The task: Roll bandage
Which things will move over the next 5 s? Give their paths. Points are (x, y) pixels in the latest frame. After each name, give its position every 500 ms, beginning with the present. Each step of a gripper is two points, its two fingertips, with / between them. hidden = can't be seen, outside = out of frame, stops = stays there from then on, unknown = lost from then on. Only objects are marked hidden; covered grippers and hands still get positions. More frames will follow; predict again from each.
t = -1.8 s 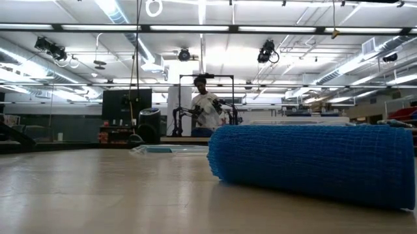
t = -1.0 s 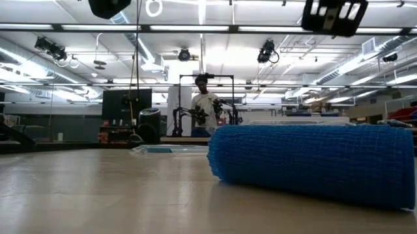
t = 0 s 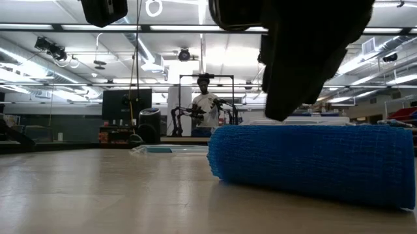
blue bandage roll: (313, 164) (324, 162) (339, 156) (342, 155) (351, 154) (355, 153) stops
robot's left gripper: outside outside outside outside outside outside outside outside outside outside (220, 5)/(220, 4)
robot's right gripper: (279, 107)/(279, 108) (342, 147)/(342, 147) (334, 101)/(334, 101) (322, 88)/(322, 88) (353, 145)/(353, 145) (352, 141)/(352, 141) (347, 89)/(347, 89) (359, 71)/(359, 72) (289, 82)/(289, 83) (271, 82)/(275, 88) (259, 72)/(261, 77)

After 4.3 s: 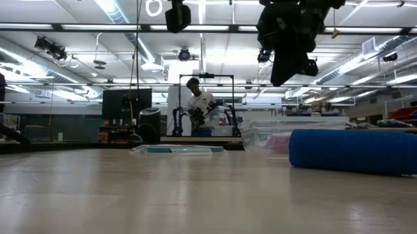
clear bag with red and pink bandages: (285, 141) (285, 141) (285, 141) (286, 141) (287, 139) (289, 137) (284, 104) (272, 78) (258, 74) (250, 67) (242, 61)
robot's left gripper: outside (217, 6)/(217, 6) (220, 9)/(220, 8) (220, 10)/(220, 10) (219, 9)/(219, 9) (219, 8)/(219, 8) (219, 6)/(219, 6) outside (214, 28)/(214, 28) (219, 21)/(219, 21) (213, 33)/(216, 30)
robot's right gripper: (273, 83)/(275, 86) (266, 72)/(269, 80) (265, 99)/(265, 103) (259, 115)/(255, 121) (273, 142)/(267, 145) (274, 147)/(273, 147) (277, 110)/(277, 110) (251, 65)/(251, 65) (239, 61)/(239, 61) (230, 50)/(230, 50) (227, 42)/(227, 42)

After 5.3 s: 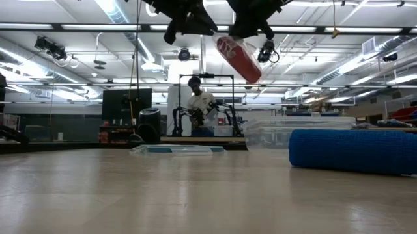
clear bag with red and pink bandages: (238, 57) (243, 52) (241, 50) (242, 50) (240, 50) (238, 53) (234, 61) (232, 67) (236, 61) (234, 56) (228, 56)
robot's left gripper: (213, 33)/(217, 29) (215, 35)/(218, 31) (215, 33)/(218, 28) (217, 28)/(220, 23) (214, 30)/(216, 27) (216, 26)/(216, 26) (217, 33)/(217, 33) (216, 30)/(216, 30) (219, 19)/(219, 19) (219, 15)/(219, 15) (221, 11)/(221, 11)
robot's right gripper: (227, 42)/(227, 42) (232, 35)/(232, 35) (229, 33)/(229, 33) (230, 33)/(230, 33) (229, 32)/(229, 32) (226, 29)/(228, 31) (242, 24)/(245, 30) (240, 4)/(239, 13) (229, 1)/(228, 10) (226, 5)/(225, 14) (222, 6)/(221, 13)

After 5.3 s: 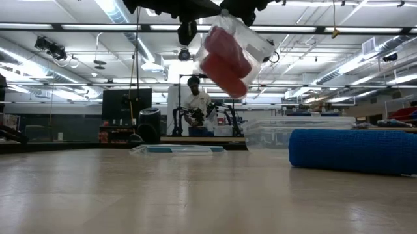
clear bag with red and pink bandages: (233, 55) (237, 57) (241, 60) (243, 62) (242, 64) (241, 65) (234, 67) (225, 70) (222, 71) (227, 69) (229, 67)
robot's left gripper: (221, 10)/(221, 10) (221, 11)/(221, 11) (217, 19)/(217, 19) (216, 23)/(216, 23) (215, 24)/(215, 24) (212, 27)/(212, 27) (212, 26)/(212, 26) (211, 27)/(211, 27) (211, 27)/(211, 27) (211, 27)/(211, 27) (214, 22)/(214, 22)
robot's right gripper: (221, 7)/(219, 13) (221, 11)/(220, 12) (229, 22)/(229, 23) (236, 27)/(235, 28) (245, 29)/(245, 31) (258, 35)/(258, 37) (274, 40)/(273, 42) (280, 44)/(279, 47) (279, 45)/(276, 52) (273, 45)/(269, 51) (269, 53)/(266, 59)

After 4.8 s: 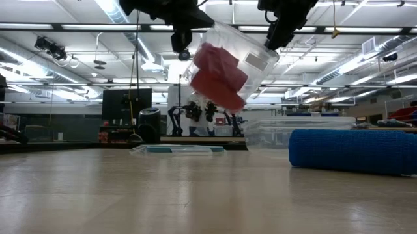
clear bag with red and pink bandages: (229, 67) (229, 67) (235, 69) (250, 79) (248, 70) (247, 67) (246, 66) (246, 65) (245, 63) (242, 64) (233, 71)
robot's left gripper: (213, 24)/(213, 24) (214, 23)/(214, 23) (212, 28)/(212, 26) (211, 34)/(212, 19) (213, 36)/(215, 23) (213, 40)/(215, 28) (214, 42)/(216, 32) (215, 37)/(216, 36) stops
robot's right gripper: (270, 46)/(267, 52) (266, 53)/(264, 58) (269, 56)/(268, 57) (276, 57)/(276, 58) (271, 45)/(270, 46) (269, 43)/(268, 44) (266, 40)/(266, 42) (264, 39)/(264, 40) (263, 35)/(261, 40) (258, 21)/(257, 28) (270, 27)/(268, 34)

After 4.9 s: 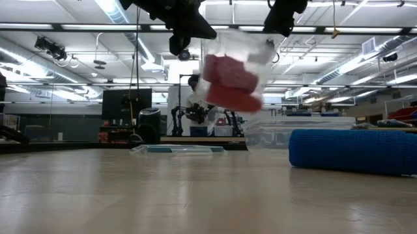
clear bag with red and pink bandages: (234, 70) (232, 72) (228, 72) (224, 72) (213, 98) (252, 102) (267, 109) (268, 109) (268, 109) (267, 107) (262, 101)
robot's left gripper: (215, 36)/(215, 36) (213, 29)/(213, 29) (197, 29)/(197, 29) (197, 19)/(197, 19) (201, 48)/(201, 48) (237, 43)/(237, 43) (231, 65)/(231, 65) (228, 71)/(228, 71) (228, 72)/(228, 72) (228, 71)/(228, 71) (233, 66)/(233, 66)
robot's right gripper: (266, 25)/(264, 31) (284, 37)/(282, 43) (278, 27)/(276, 34) (279, 27)/(277, 34) (281, 22)/(279, 30) (297, 28)/(295, 36) (313, 23)/(308, 31) (291, 35)/(289, 42) (331, 58)/(328, 64) (310, 63)/(307, 70) (288, 57)/(287, 61)

